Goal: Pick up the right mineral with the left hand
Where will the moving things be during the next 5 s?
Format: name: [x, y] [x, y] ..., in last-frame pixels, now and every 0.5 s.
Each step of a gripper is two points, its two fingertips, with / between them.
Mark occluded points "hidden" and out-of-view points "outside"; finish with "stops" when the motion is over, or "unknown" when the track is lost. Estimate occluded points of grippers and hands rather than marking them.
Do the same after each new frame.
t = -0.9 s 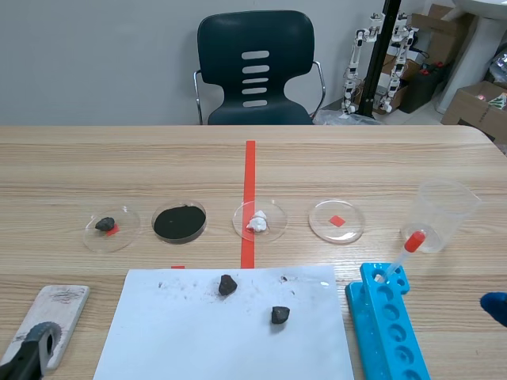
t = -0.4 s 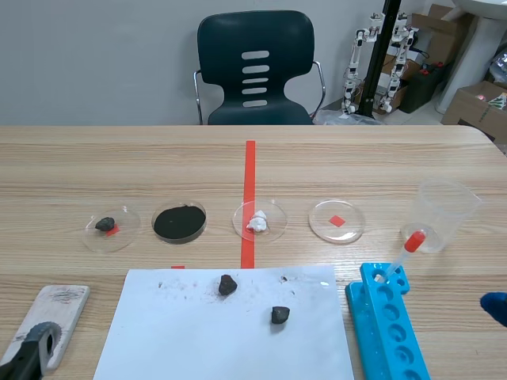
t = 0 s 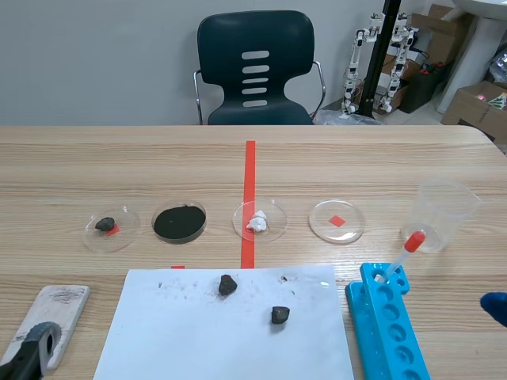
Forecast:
robot's left gripper: outside/[44, 328] outside/[60, 305] [131, 228]/[213, 254] [215, 246]/[289, 268] [224, 279]/[295, 303] [254, 282]/[324, 316] [254, 291]/[319, 322] [251, 293]/[313, 324] [256, 302]/[302, 326] [272, 309]/[293, 319] [277, 311]/[287, 316]

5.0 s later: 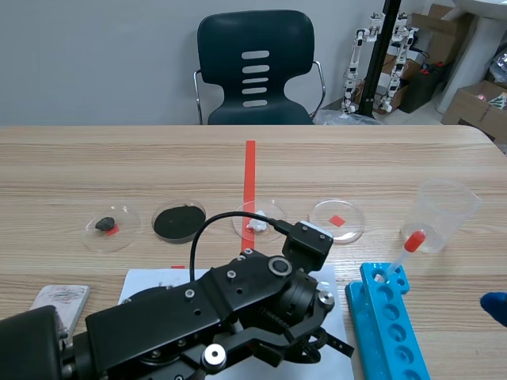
dark mineral rock: hidden hidden [217, 146] [215, 184] [170, 210] [106, 199] [74, 204] [79, 212] [84, 213] stops
robot's left gripper: [277, 311]/[287, 316] [271, 269]/[282, 273] [217, 164]/[230, 169] [220, 180]/[235, 192] [175, 228]/[187, 238] [110, 224]/[121, 232] [42, 187]/[55, 195] [86, 211]/[95, 221] stops

